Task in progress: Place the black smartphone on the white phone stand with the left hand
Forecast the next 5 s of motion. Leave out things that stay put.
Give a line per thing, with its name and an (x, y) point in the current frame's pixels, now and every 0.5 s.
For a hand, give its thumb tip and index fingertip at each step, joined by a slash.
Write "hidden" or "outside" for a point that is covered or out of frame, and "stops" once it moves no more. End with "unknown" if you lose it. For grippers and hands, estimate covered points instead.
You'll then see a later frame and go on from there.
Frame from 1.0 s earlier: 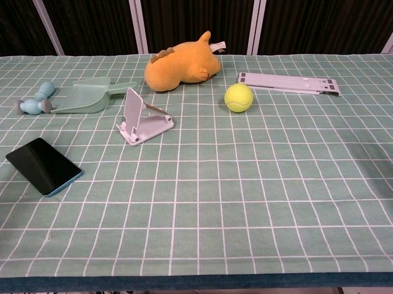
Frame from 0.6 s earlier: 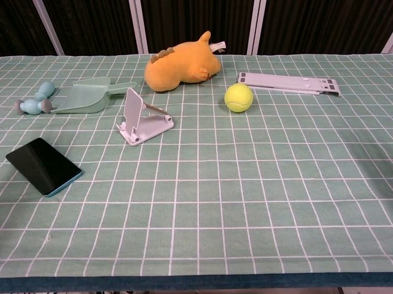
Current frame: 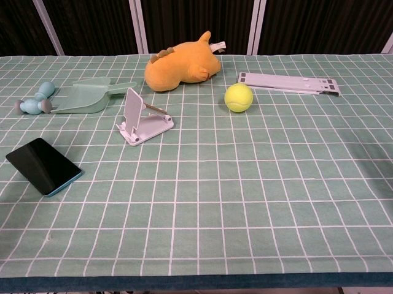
black smartphone: (44, 167) (44, 167) (44, 167) (44, 167) (44, 167) (44, 167) (45, 166) (51, 150) (69, 106) (89, 71) (109, 79)
left robot hand: outside (0, 141)/(41, 110) (0, 165)/(63, 131) (11, 175)/(70, 142) (19, 180)/(70, 152) (25, 180)/(70, 154) (28, 179)/(68, 155) (34, 165)/(68, 139) (58, 124)/(77, 93) (92, 89)/(87, 60) (118, 90)/(106, 67)

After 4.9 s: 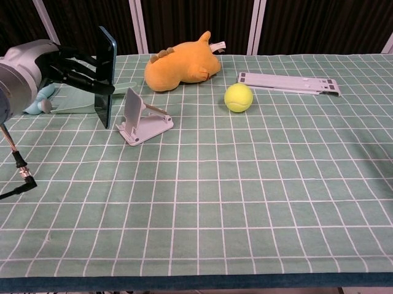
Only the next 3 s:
black smartphone: (106, 78) (119, 82) (123, 85) (125, 91) (127, 97) stops
left robot hand: (114, 89)/(103, 66) (129, 91)/(114, 71) (133, 93)/(117, 74) (135, 99)/(120, 79) (136, 105)/(122, 85) (135, 105)/(114, 85) (116, 86)/(94, 62)

